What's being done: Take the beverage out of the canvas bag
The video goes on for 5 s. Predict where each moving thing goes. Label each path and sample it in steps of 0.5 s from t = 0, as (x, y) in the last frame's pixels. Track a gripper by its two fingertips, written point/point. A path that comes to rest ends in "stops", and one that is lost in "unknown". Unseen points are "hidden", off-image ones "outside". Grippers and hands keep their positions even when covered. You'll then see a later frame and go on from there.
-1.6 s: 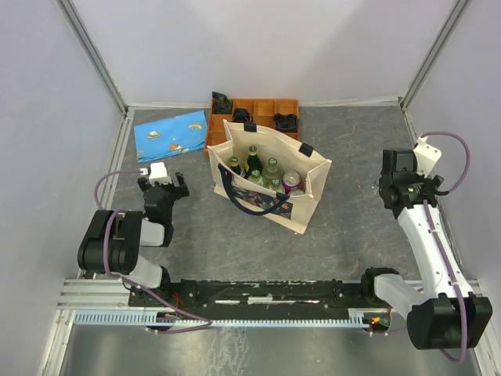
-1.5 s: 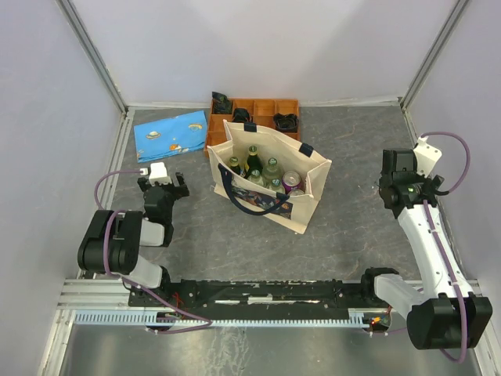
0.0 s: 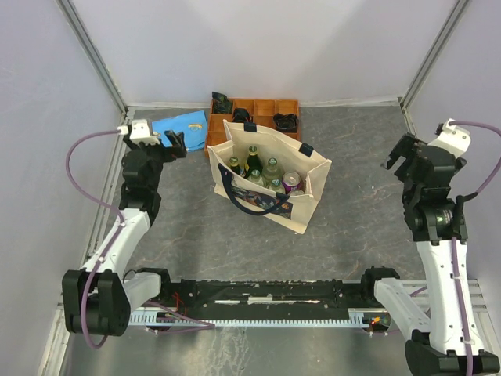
robot's left gripper: (157, 135)/(183, 132) (199, 133)/(222, 138) (202, 135)/(225, 139) (212, 157)/(230, 160) (215, 167)/(238, 166) (232, 172)/(233, 171) (235, 186)/(235, 186) (237, 192)/(238, 192) (237, 197)/(238, 197) (237, 202)/(238, 202) (237, 202)/(238, 202)
robot's right gripper: (396, 152)/(427, 167) (388, 127)/(421, 139) (374, 131)/(402, 139) (362, 131)/(387, 136) (347, 136)/(372, 137) (325, 140)/(346, 136) (276, 168)/(291, 160) (288, 200)/(302, 194) (291, 204)/(305, 200) (289, 206)/(305, 202) (275, 202)/(295, 194)

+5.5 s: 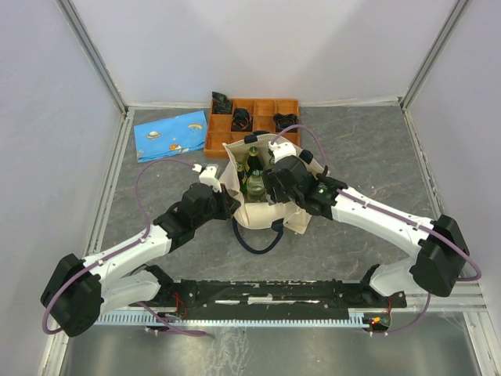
clear glass bottle: (275, 191) (275, 191) (275, 191) (275, 191) (275, 170) (285, 153) (349, 160) (374, 172) (368, 175) (364, 174) (362, 173)
robot's right gripper: (269, 191)/(288, 184) (269, 186)/(283, 181) (270, 184)/(280, 180) (271, 182)/(279, 180) (267, 171)/(275, 167) (278, 127)/(289, 122) (379, 105)/(391, 105) (381, 151)/(390, 153) (370, 152)/(379, 154) (367, 155)/(375, 156) (361, 150)/(388, 156)

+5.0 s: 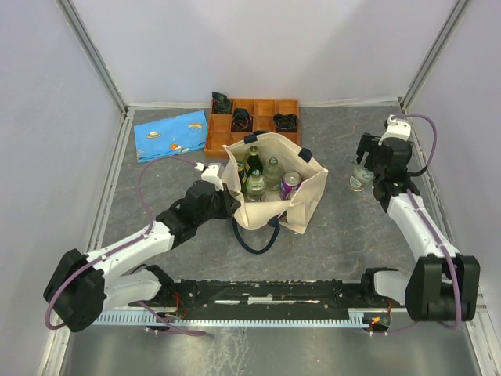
red soda can: (294, 201) (294, 201) hidden hidden hidden (291, 199) hidden (291, 201) (291, 198) (290, 186) (290, 174)
robot's right gripper: (360, 150)/(388, 155) (334, 118)/(348, 117) (265, 178)/(277, 171) (294, 207)/(310, 203) (291, 200)/(312, 198) (284, 192)/(306, 188) (286, 202)/(308, 197) (287, 206)/(308, 202) (288, 205)/(308, 201) (288, 195)/(309, 190) (286, 179)/(308, 171)

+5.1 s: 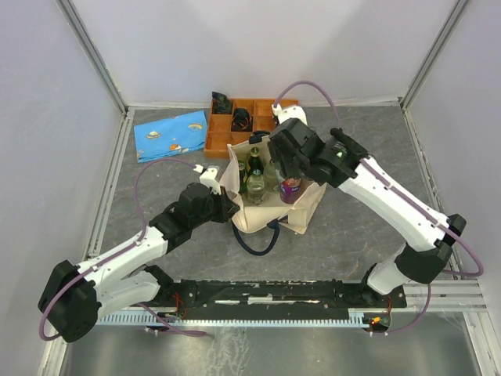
red soda can: (290, 172) (307, 161) (328, 154) (337, 153) (330, 162) (330, 162) (331, 161) hidden hidden (333, 158) (333, 158)
robot's right gripper: (283, 169)/(306, 161) (326, 130)/(354, 125) (347, 129)/(371, 128) (327, 143)/(348, 142) (323, 159)/(342, 158) (322, 158)/(343, 157) (316, 122)/(345, 122) (270, 160)/(297, 153) (286, 195)/(313, 191) (287, 187)/(313, 186) (283, 188)/(307, 187)

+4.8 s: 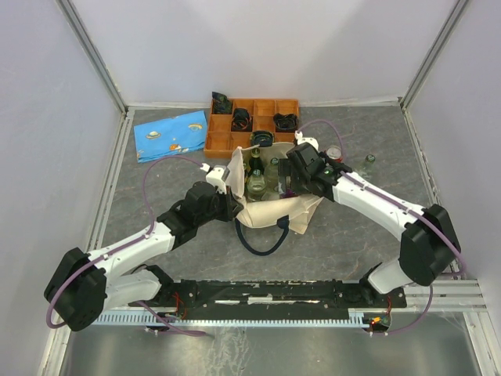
purple soda can: (290, 188) (289, 188) (289, 187) hidden (288, 161) hidden hidden (347, 205) stops
robot's right gripper: (283, 187)/(309, 186) (280, 190)/(302, 188) (280, 190)/(298, 188) (274, 177)/(294, 171) (312, 140)/(337, 136) (389, 156)/(419, 162) (360, 198)/(383, 202) (340, 203)/(360, 209) (337, 199)/(361, 207) (347, 176)/(372, 184) (320, 147)/(332, 147)

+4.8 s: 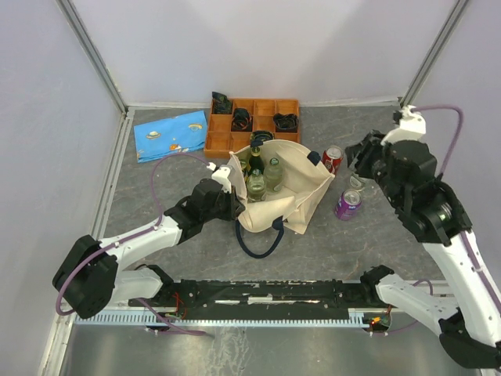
clear glass bottle: (273, 175) (273, 175) (273, 175) (273, 175) (273, 175) (273, 170) (281, 158) (316, 182) (340, 212) (332, 224) (329, 224)
robot's right gripper: (345, 148)/(358, 150) (285, 163)/(303, 160) (274, 167)/(291, 163) (271, 165)/(287, 161) (271, 162)/(277, 161) (269, 165)/(276, 162) (272, 142)/(280, 138) (349, 161)/(359, 158) (338, 206)/(346, 204) (327, 212)/(335, 211) (324, 212)/(341, 210)

